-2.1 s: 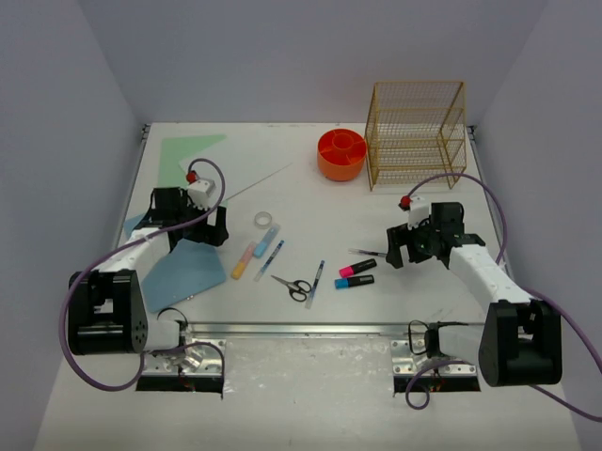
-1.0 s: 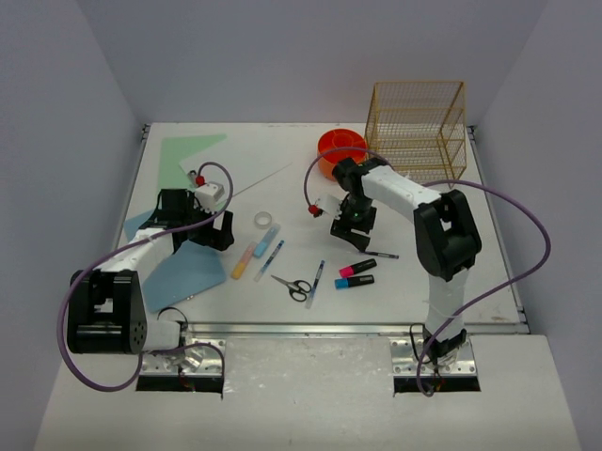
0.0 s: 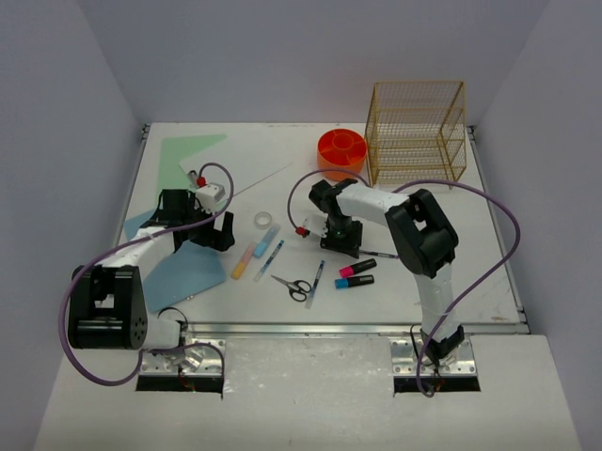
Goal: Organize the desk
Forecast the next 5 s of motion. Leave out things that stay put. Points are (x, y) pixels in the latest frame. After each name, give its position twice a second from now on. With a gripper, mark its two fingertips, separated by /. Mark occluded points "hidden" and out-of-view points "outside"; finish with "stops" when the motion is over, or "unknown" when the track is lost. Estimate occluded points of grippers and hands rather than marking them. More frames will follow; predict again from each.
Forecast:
dark pen with clear cap: (373, 254) (367, 245) (345, 186) (365, 133) (353, 122) (347, 128) (340, 140) stops
robot's left gripper: (209, 231)/(234, 242) (209, 230)/(233, 242) (209, 229)/(233, 240) (209, 226)/(234, 238) (208, 225)/(233, 236) (209, 227)/(234, 238) (210, 227)/(234, 238) (215, 223)/(239, 233) (206, 219)/(226, 222) stops
robot's right gripper: (356, 257)/(358, 247) (360, 255)/(360, 254) (328, 165)/(329, 164) (369, 117)/(370, 117) (355, 106)/(356, 106) (349, 111)/(350, 110) (331, 121)/(357, 115) (316, 205)/(314, 180) (326, 295)/(314, 284) (317, 309)/(306, 302) (314, 303)/(305, 298)

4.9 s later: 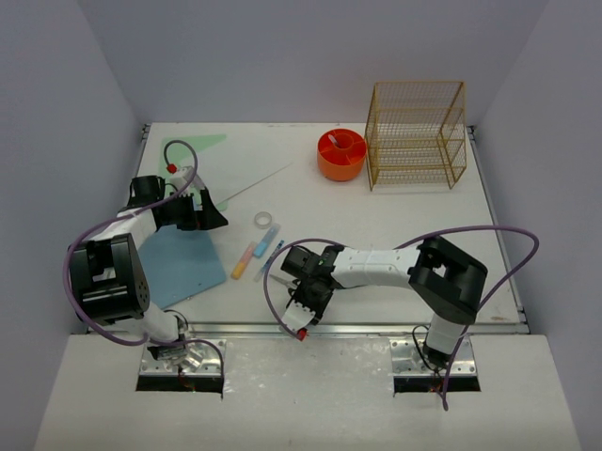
robot's right gripper: (314, 305)/(305, 299) (318, 302)/(311, 299) (324, 304)/(318, 301) (327, 308)/(319, 304) (327, 307)/(312, 300) (333, 309)/(307, 294) (327, 307)/(315, 301) (325, 316)/(313, 311) (326, 308)/(316, 304) (324, 305)/(322, 304) (294, 273)/(293, 271)

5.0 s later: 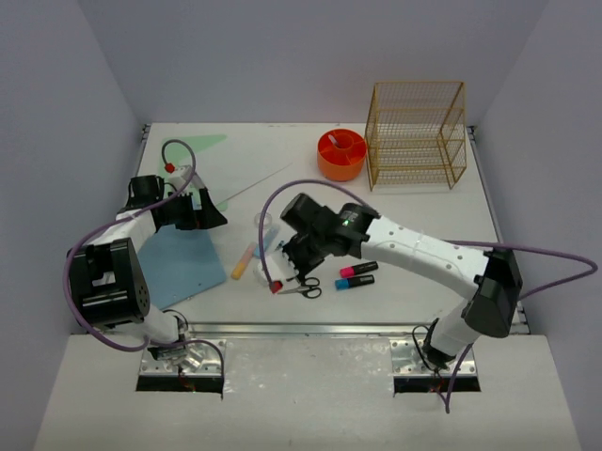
dark blue pen: hidden hidden (338, 122) (342, 131) stops
light blue pen: (269, 260) (269, 260) (269, 260) (269, 260) (269, 260) (269, 260) (269, 260) (269, 260) (272, 260) (287, 248) hidden
robot's left gripper: (205, 220)/(226, 222) (205, 205)/(225, 205) (205, 204)/(225, 204) (206, 205)/(225, 203) (205, 204)/(225, 203) (230, 206)/(242, 211) (270, 239)/(275, 244) (280, 247)/(283, 250) (289, 247)/(289, 247) (290, 232)/(290, 232) (288, 231)/(288, 231)
robot's right gripper: (293, 264)/(292, 262) (327, 125)/(328, 124) (336, 96)/(338, 96) (344, 115)/(348, 115) (310, 125)/(321, 112) (300, 214)/(300, 192) (337, 228)/(344, 197) (351, 225)/(361, 194) (343, 241)/(340, 208) (306, 283)/(289, 264) (282, 266)/(269, 251)

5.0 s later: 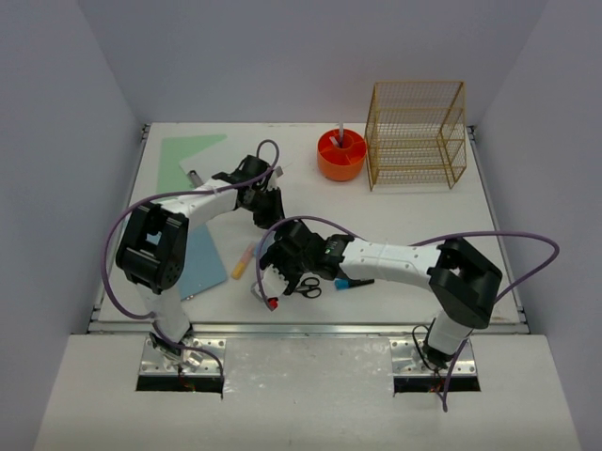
light blue pen: hidden hidden hidden (338, 134) (339, 131) (343, 134) (340, 143) stops
robot's left gripper: (288, 231)/(288, 231) (280, 235)/(293, 233) (233, 195)/(257, 187) (229, 187)/(253, 185) (228, 186)/(253, 185) (232, 188)/(252, 192) (277, 243)/(285, 255) (295, 282)/(296, 294) (303, 284)/(303, 287) (305, 280)/(305, 282) (302, 253)/(302, 253)
robot's right gripper: (282, 266)/(269, 251) (272, 259)/(272, 259) (292, 187)/(292, 187) (334, 117)/(334, 117) (339, 111)/(339, 111) (347, 110)/(349, 109) (341, 125)/(356, 119) (360, 147)/(375, 139) (363, 170)/(377, 164) (359, 177)/(371, 172) (346, 205)/(358, 205)

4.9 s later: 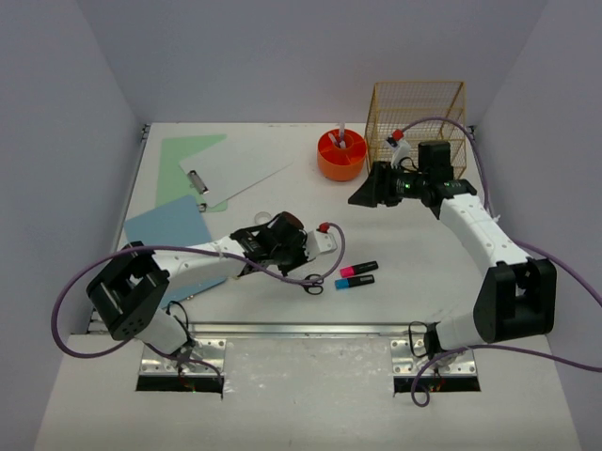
black-handled scissors: (304, 284) (304, 284) (304, 284) (305, 284) (306, 281) (307, 243) (308, 225) (310, 225) (327, 198) (358, 146) (367, 130)
robot's left gripper: (302, 261)/(302, 261) (304, 254)/(306, 261) (312, 266)/(313, 272) (318, 274)/(319, 278) (321, 275)/(321, 275) (311, 217)/(311, 217) (310, 210)/(310, 210) (311, 209)/(311, 209) (294, 193)/(316, 213) (248, 166)/(280, 178) (251, 174)/(282, 186)
robot's right gripper: (349, 200)/(362, 199) (341, 216)/(353, 217) (360, 208)/(372, 212) (362, 209)/(374, 213) (367, 206)/(379, 210) (349, 206)/(360, 208) (316, 211)/(325, 212) (315, 216)/(320, 216) (318, 217)/(318, 217) (367, 134)/(367, 134) (369, 124)/(369, 124)

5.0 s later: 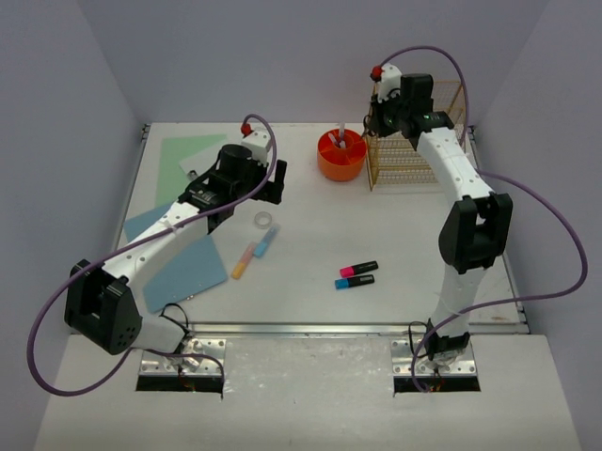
black-handled scissors: (367, 130) (362, 115) (353, 123) (347, 131) (341, 135) stops
pastel blue highlighter: (266, 241) (266, 241) (266, 241) (266, 241) (266, 241) (266, 241) (266, 241) (268, 239) (281, 226) hidden hidden
robot's left gripper: (250, 173)/(281, 185) (252, 179)/(282, 191) (252, 180)/(282, 192) (253, 182)/(283, 195) (252, 183)/(282, 195) (250, 204)/(274, 219) (249, 231)/(265, 245) (267, 236)/(273, 242) (287, 226)/(291, 228) (285, 229)/(289, 229) (289, 232)/(293, 232)
robot's right gripper: (370, 124)/(370, 124) (364, 112)/(364, 112) (354, 120)/(354, 120) (352, 129)/(352, 129) (348, 124)/(358, 118) (363, 132)/(374, 124) (365, 200)/(375, 192) (369, 200)/(379, 188) (339, 239)/(339, 212) (298, 261)/(285, 240) (281, 249)/(273, 240)

